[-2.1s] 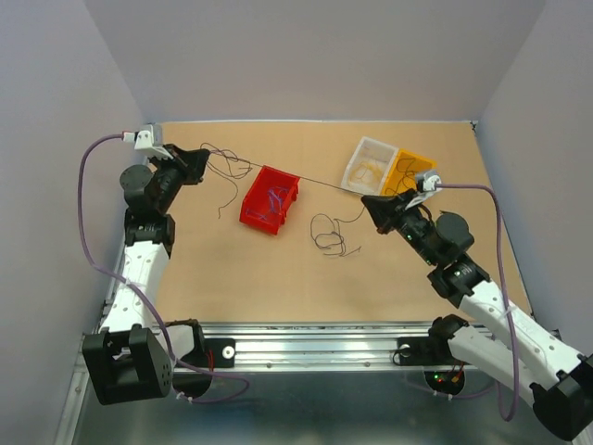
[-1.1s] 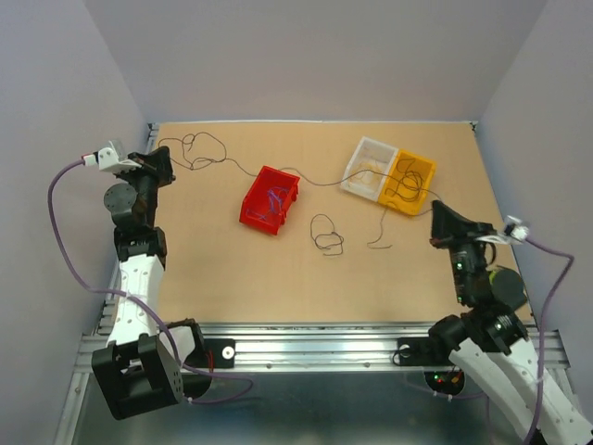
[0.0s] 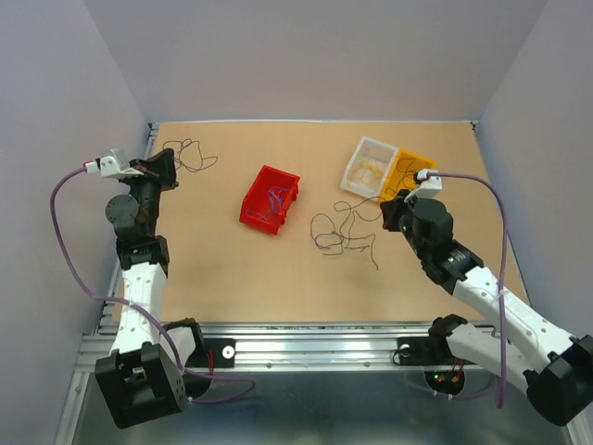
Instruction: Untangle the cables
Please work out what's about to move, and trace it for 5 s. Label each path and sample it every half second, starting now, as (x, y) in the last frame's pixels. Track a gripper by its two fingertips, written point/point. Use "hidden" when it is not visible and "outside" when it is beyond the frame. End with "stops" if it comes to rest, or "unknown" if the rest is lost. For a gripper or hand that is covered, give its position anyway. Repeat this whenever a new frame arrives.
thin dark cable: (189, 155) (233, 171) (288, 197) (307, 210) (306, 210) (306, 210) (307, 210) (309, 213) (321, 220) (321, 228) (317, 228)
thin dark cable: (358, 223) (367, 187) (384, 149) (416, 109) (429, 98) (439, 114) (413, 158) (408, 175) (406, 180) stops
robot's left gripper: (169, 149)/(169, 149) (221, 154)/(221, 154) (277, 180)/(277, 180) (295, 191)/(295, 191) (295, 191)/(295, 191) (295, 192)/(295, 192) (297, 194)/(297, 194) (299, 196)/(299, 196) (317, 202)/(317, 202) (314, 212)/(316, 214) (310, 205)/(319, 214)
robot's right gripper: (382, 201)/(382, 201) (395, 137)/(395, 137) (421, 88)/(421, 88) (457, 54)/(457, 54) (476, 39)/(476, 39) (477, 62)/(477, 62) (437, 129)/(437, 129) (429, 165)/(429, 165) (411, 176)/(411, 176) (399, 178)/(408, 181) (369, 181)/(396, 185)

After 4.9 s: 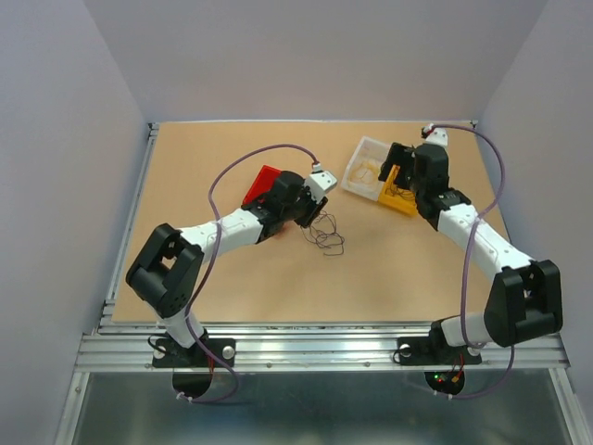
thin dark cable: (320, 229) (310, 224) (310, 225) (313, 228) (323, 238) (342, 215) (342, 221) (343, 226) (344, 230) (356, 221) (376, 204)
short dark looped cable: (327, 235) (327, 235) (327, 236) (329, 240) (336, 254) (342, 245) (342, 240) (344, 241) (347, 241) (359, 229) (377, 210)
robot's left gripper: (312, 206)/(319, 214) (279, 174)/(294, 184) (276, 174)/(291, 185) (277, 174)/(292, 185) (277, 175)/(292, 186) (278, 176)/(292, 186) stops
robot's right gripper: (383, 166)/(411, 173) (323, 222)/(350, 221) (316, 217)/(342, 227) (312, 212)/(337, 224) (344, 233)/(344, 233) (368, 182)/(368, 182) (346, 241)/(364, 241) (329, 251)/(355, 248) (340, 241)/(340, 241) (372, 204)/(372, 204) (404, 182)/(404, 182)

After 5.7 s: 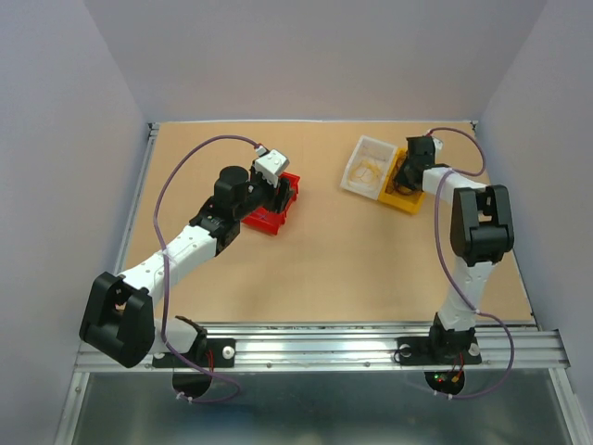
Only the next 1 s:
robot's left gripper: (280, 180)/(295, 190) (274, 177)/(292, 190) (200, 192)/(232, 203)
robot's right gripper: (400, 180)/(404, 182) (399, 165)/(423, 176) (406, 218)/(431, 225)

